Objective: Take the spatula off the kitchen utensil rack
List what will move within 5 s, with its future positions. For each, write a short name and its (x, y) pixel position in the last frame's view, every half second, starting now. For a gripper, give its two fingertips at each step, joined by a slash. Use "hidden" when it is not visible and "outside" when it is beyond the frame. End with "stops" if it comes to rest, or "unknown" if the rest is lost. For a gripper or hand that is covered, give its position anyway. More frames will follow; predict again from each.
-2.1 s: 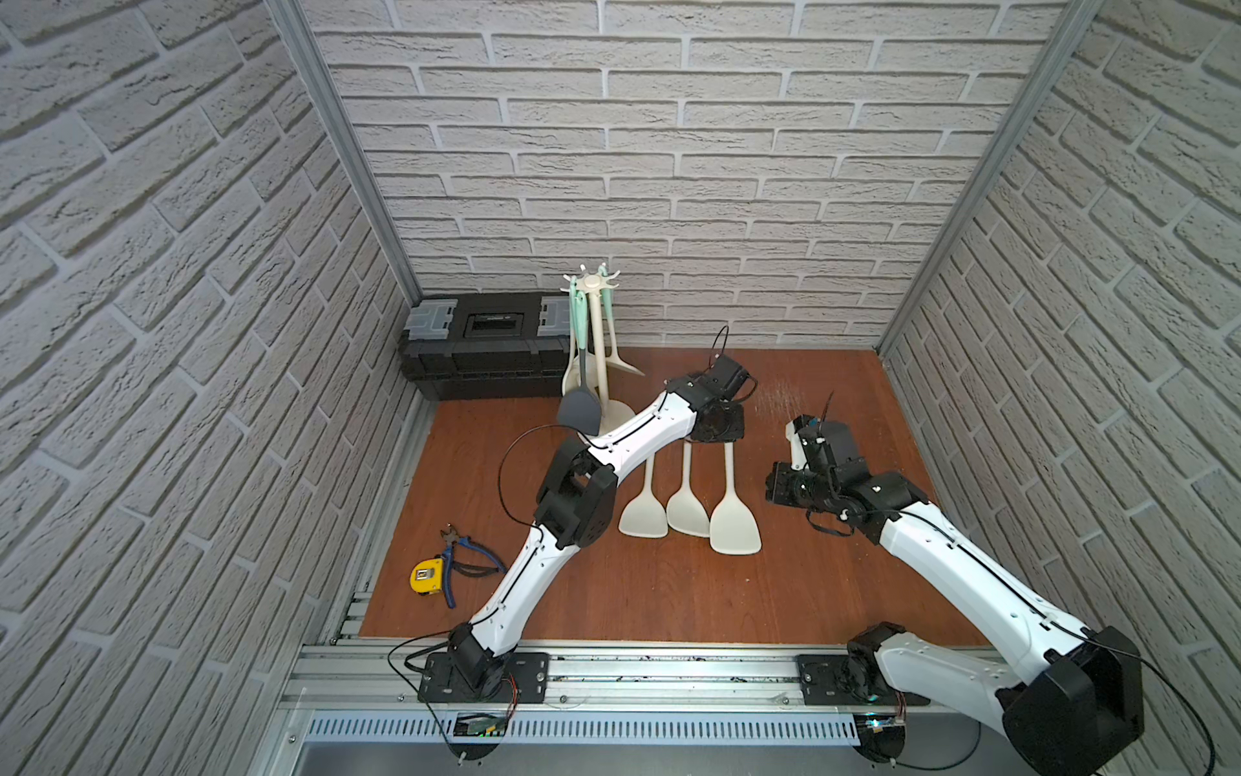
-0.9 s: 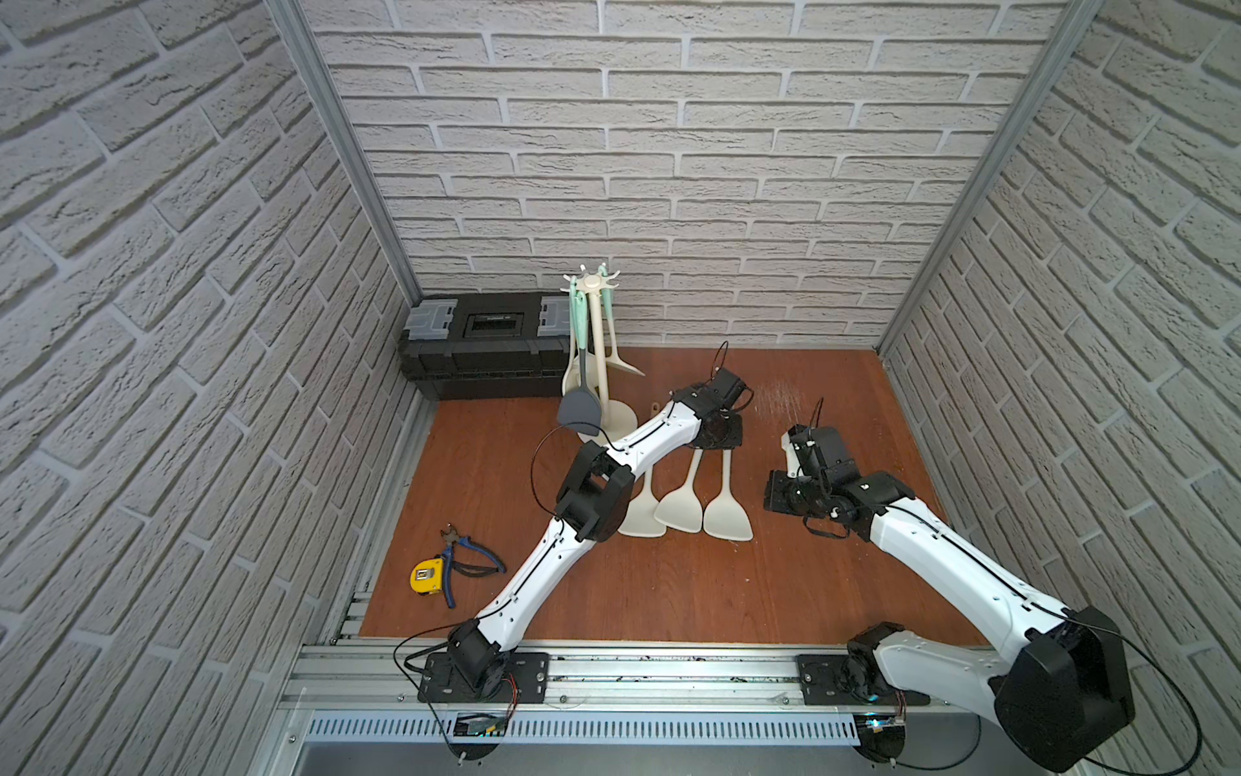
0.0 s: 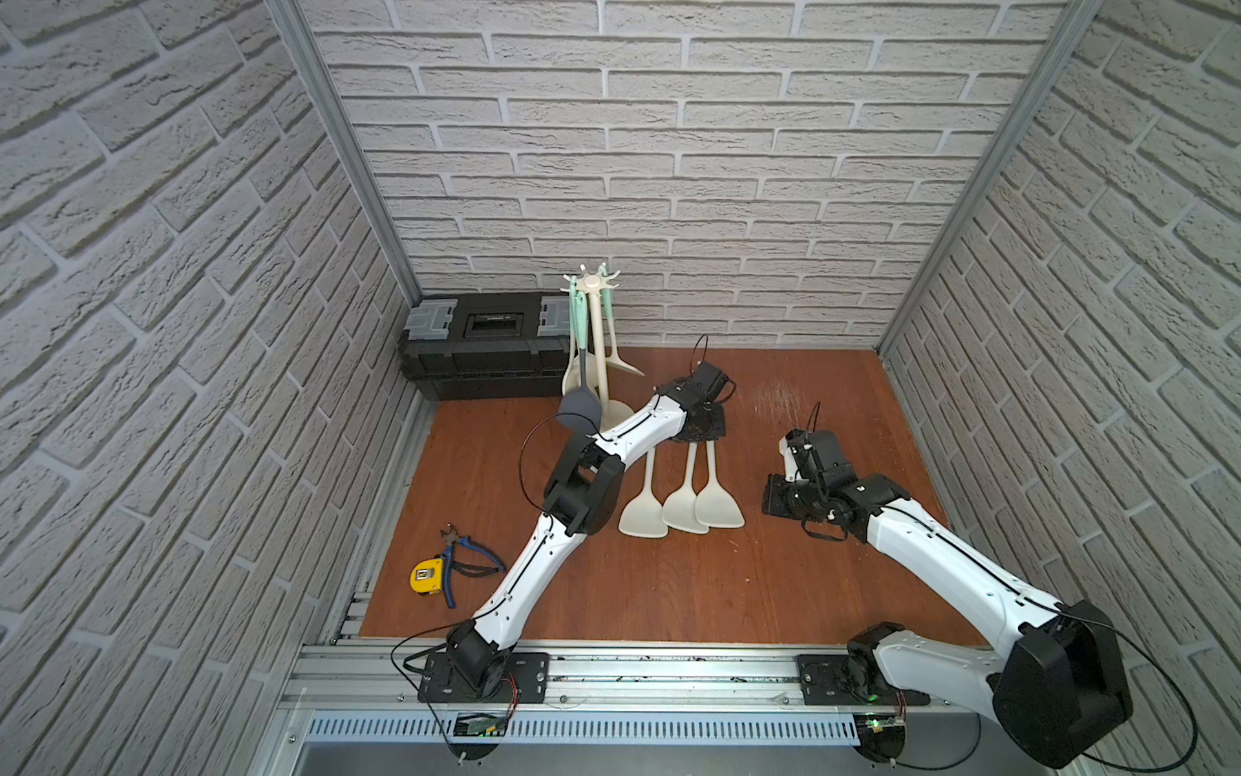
robot's left gripper: (707, 433)/(714, 432) (699, 431)/(706, 430) (711, 430)/(718, 428) (716, 433)/(723, 432) (709, 432)/(725, 428) (696, 332)/(718, 332) (514, 306)/(547, 300) (533, 300)/(558, 288) (540, 292)/(565, 281) stops
robot's right gripper: (766, 498)/(766, 498) (765, 499)/(766, 499) (765, 500)/(766, 500) (767, 501)/(767, 501) (769, 503)/(769, 503) (748, 456)/(749, 457) (647, 380)/(662, 378) (617, 346)/(632, 343) (609, 339)/(625, 334) (600, 334)/(616, 328) (600, 328)/(607, 324)

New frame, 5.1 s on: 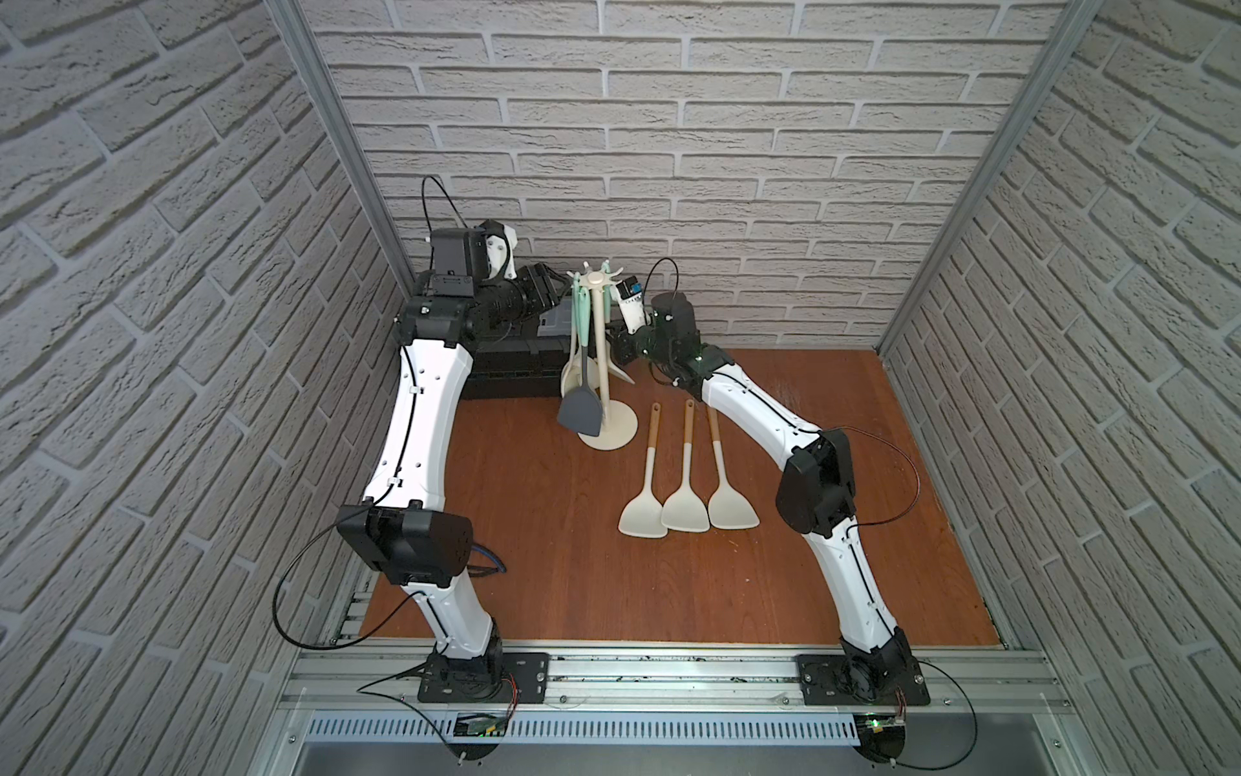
mint-handled cream spatula: (613, 336) (611, 338) (628, 334) (634, 332) (661, 348) (683, 411) (671, 459) (670, 449) (668, 438) (679, 433) (691, 431)
robot's left gripper: (545, 296)/(568, 283) (545, 299)/(568, 287) (543, 303)/(566, 290) (539, 309)/(562, 296) (534, 320)/(559, 308) (613, 371)/(643, 378) (672, 393)/(694, 400) (676, 395)/(697, 400) (679, 396)/(697, 400) (679, 391)/(684, 392) (691, 372)/(694, 374)
robot's right gripper: (601, 327)/(605, 325) (602, 328)/(605, 326) (616, 325)/(619, 324) (625, 322)/(628, 320) (647, 339)/(650, 337) (676, 407)/(679, 406) (665, 444)/(668, 442) (669, 441)/(671, 441) (666, 442)/(668, 441) (665, 439)/(675, 435) (659, 429)/(661, 427)

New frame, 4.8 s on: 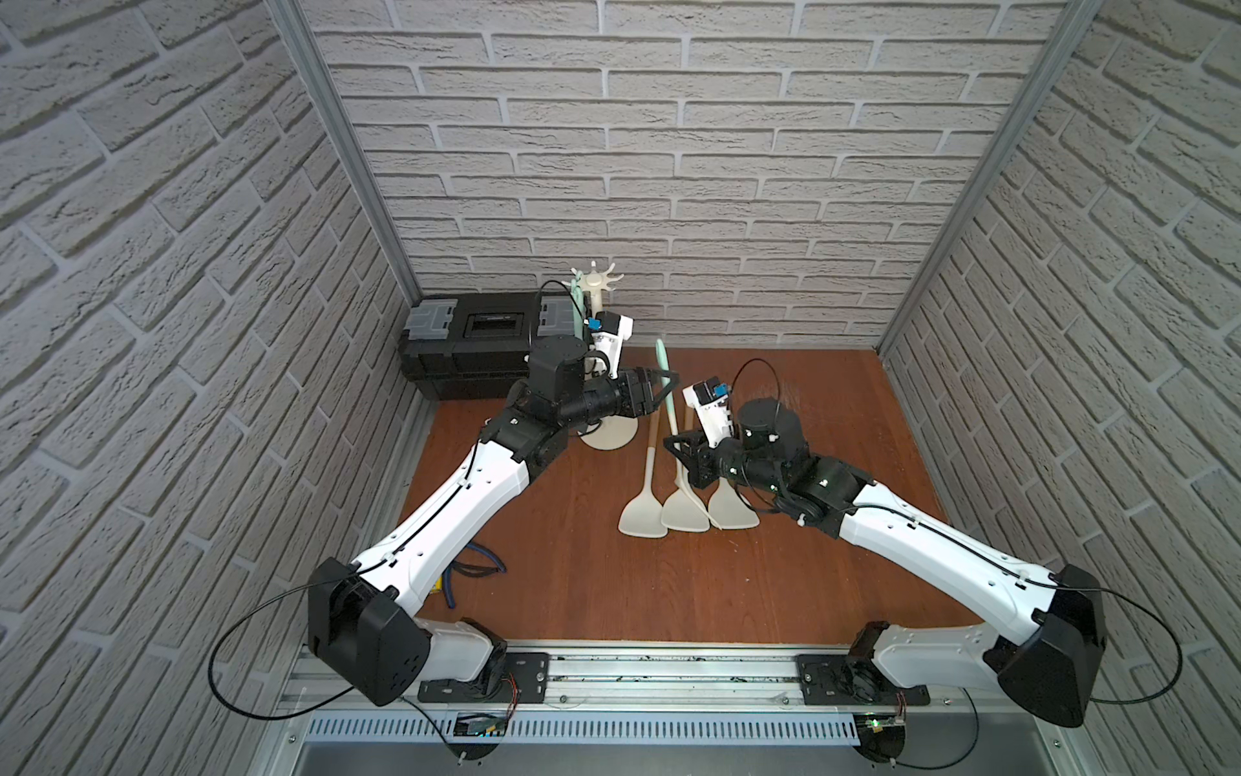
mint-handled cream spatula: (688, 423) (695, 442) (698, 452) (694, 458) (686, 466) (701, 464) (715, 463) (751, 467) (788, 478) (776, 479) (766, 471)
robot's left gripper: (683, 373)/(687, 374) (690, 372)/(693, 373) (644, 375)/(667, 371) (668, 388)/(672, 386) (654, 384)/(658, 384) (657, 391)/(661, 390) (658, 393)/(662, 393) (616, 392)/(638, 391) (610, 405)/(632, 403) stops
robot's right gripper: (665, 431)/(670, 427) (656, 425)/(657, 424) (681, 453)/(684, 451) (690, 446)/(693, 444) (662, 451)/(680, 438) (657, 452)/(671, 444) (658, 456)/(661, 454) (751, 425)/(754, 425) (785, 463)/(789, 463) (763, 461)/(766, 461) (750, 451)/(766, 453)

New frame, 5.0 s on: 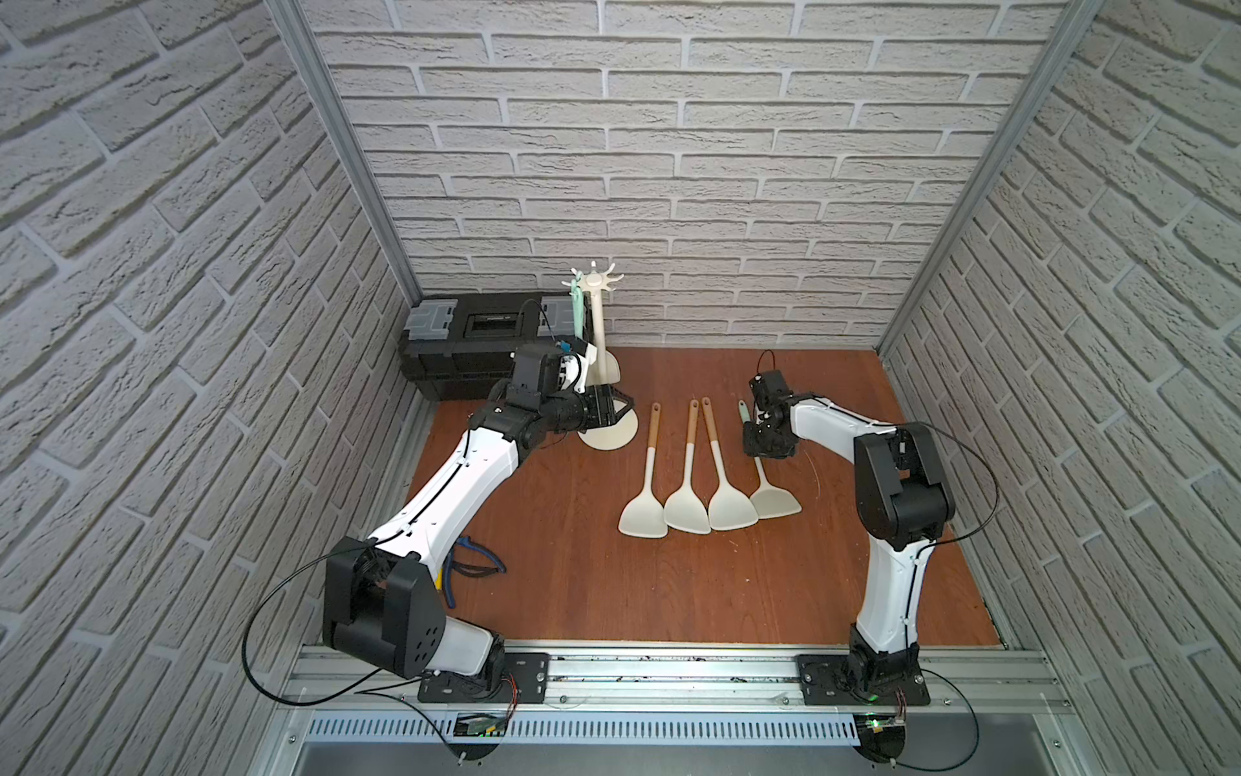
robot's left gripper: (611, 407)/(632, 403) (605, 399)/(626, 395) (523, 362)/(551, 359) (538, 337)/(560, 335) (568, 328)/(584, 331) (576, 328)/(588, 331) (582, 334)/(587, 336) (575, 335)/(580, 337) (563, 337)/(568, 338) (556, 321)/(561, 321) (547, 315)/(552, 316)
robot's right gripper: (750, 451)/(766, 453) (748, 450)/(767, 452) (706, 398)/(726, 398) (613, 365)/(632, 361) (599, 360)/(616, 355) (593, 360)/(603, 357) (595, 359)/(602, 356) (594, 360)/(601, 357) (594, 360)/(600, 357) (594, 360)/(600, 357) (594, 386)/(613, 377)

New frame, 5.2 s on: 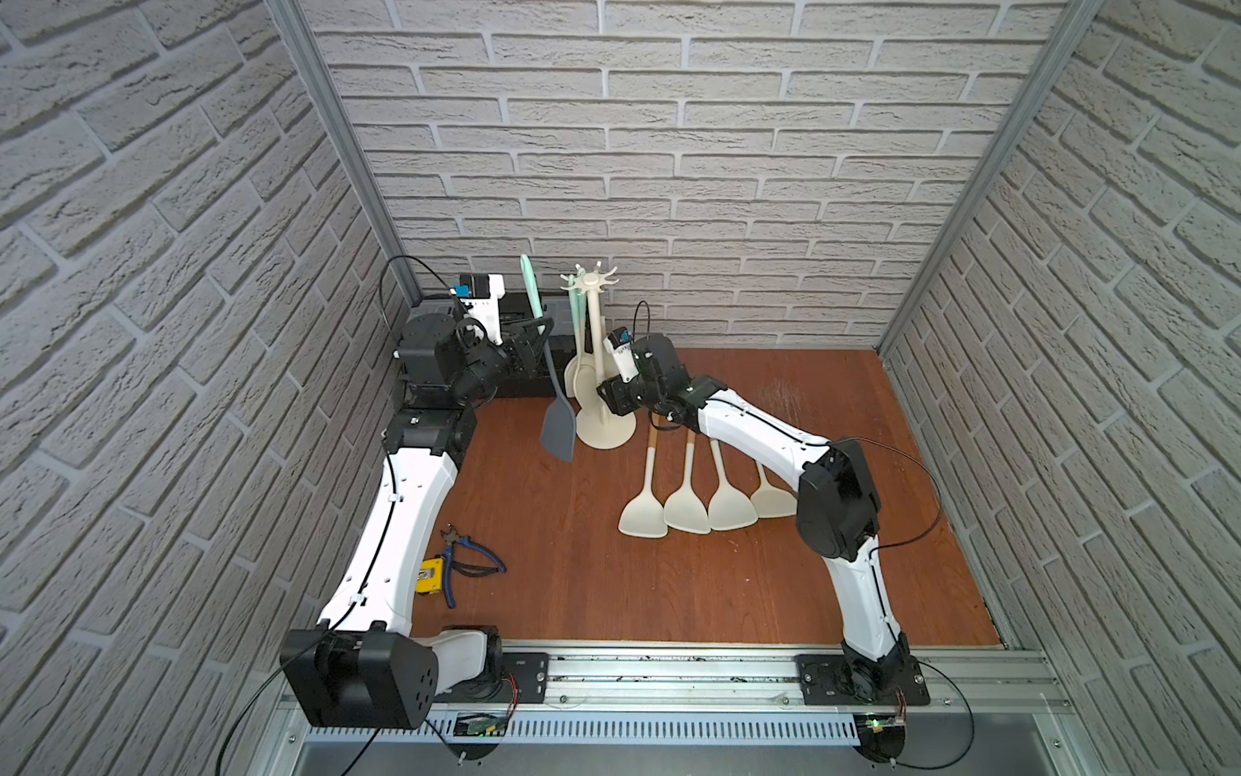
mint-handled grey spatula: (553, 376) (580, 409) (572, 455) (557, 495) (547, 510) (560, 506) stops
robot's left gripper: (545, 322)/(550, 322) (580, 353)/(586, 354) (604, 390)/(610, 391) (548, 446)/(555, 446) (556, 456)/(562, 456) (562, 462)/(567, 462) (557, 462)/(572, 460) (549, 434)/(568, 432) (541, 376)/(558, 377) (558, 318)/(573, 318) (561, 306)/(576, 306)
robot's right gripper: (599, 390)/(618, 381) (640, 420)/(661, 414) (637, 439)/(660, 431) (646, 457)/(669, 450) (654, 465)/(678, 458) (672, 474)/(695, 468) (673, 473)/(696, 467) (667, 462)/(690, 456) (631, 405)/(654, 399) (606, 357)/(628, 354) (585, 348)/(607, 343)

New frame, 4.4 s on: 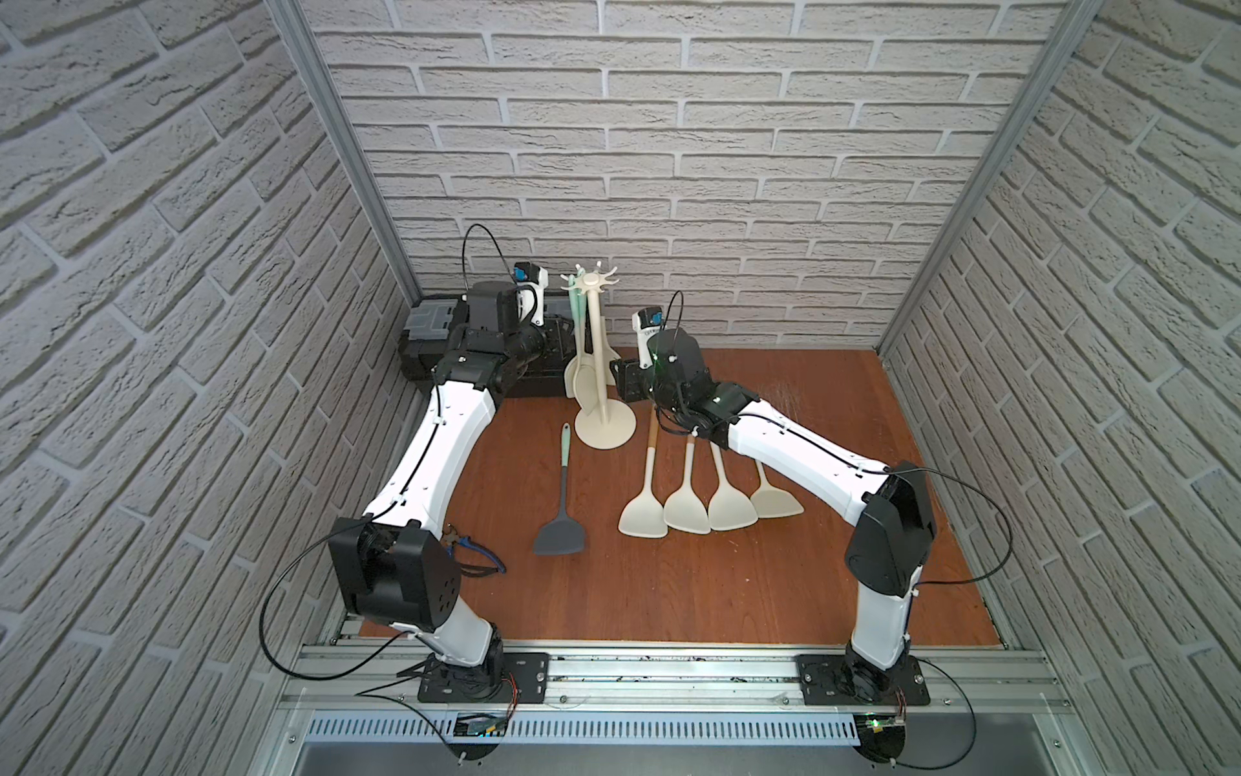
cream utensil rack: (601, 365) (600, 364) (598, 363) (597, 363) (597, 363) (607, 363) (615, 361) (617, 353) (620, 356) stops
robot's left gripper: (557, 324)/(572, 324) (560, 309)/(574, 309) (568, 311)/(582, 311) (571, 318)/(585, 319) (576, 308)/(585, 308) (577, 308)/(581, 309) (583, 319)/(587, 320) (582, 323)/(586, 324) (580, 323)/(583, 324) (594, 325)/(598, 327) (593, 325)/(597, 327)
robot's right gripper: (612, 364)/(635, 360) (586, 350)/(608, 346) (592, 351)/(604, 348) (599, 351)/(599, 351) (599, 359)/(600, 359) (601, 366)/(602, 366) (598, 368)/(611, 364) (605, 368)/(607, 367) (609, 379)/(609, 379) (605, 365)/(617, 363) (620, 353)/(642, 352)

